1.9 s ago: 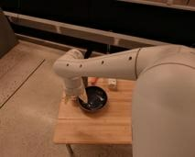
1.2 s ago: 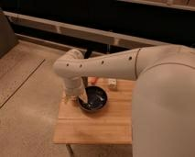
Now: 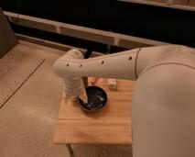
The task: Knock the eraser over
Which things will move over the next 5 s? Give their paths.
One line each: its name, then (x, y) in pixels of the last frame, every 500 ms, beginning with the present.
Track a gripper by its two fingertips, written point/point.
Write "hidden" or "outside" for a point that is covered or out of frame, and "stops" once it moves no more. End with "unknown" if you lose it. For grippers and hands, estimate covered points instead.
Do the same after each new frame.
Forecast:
robot's right gripper: (68, 103)/(87, 101) (68, 103)/(87, 101) (68, 103)/(87, 101) (68, 103)/(87, 101) (68, 100)/(87, 99) (73, 84)/(92, 86) (78, 80)/(97, 82) (76, 83)/(95, 83) (69, 96)/(87, 89) (69, 103)/(81, 91) (72, 100)/(81, 87)

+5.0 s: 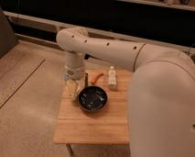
robot's right gripper: (72, 100)/(81, 87) (73, 99)/(81, 86) (75, 94)/(77, 82) (80, 96)/(76, 84) (81, 94)/(78, 82) (79, 90)/(77, 77) (84, 95)/(81, 84) (84, 90)/(81, 79) (84, 90)/(82, 79) (89, 89)/(87, 79) (87, 88)/(86, 79)

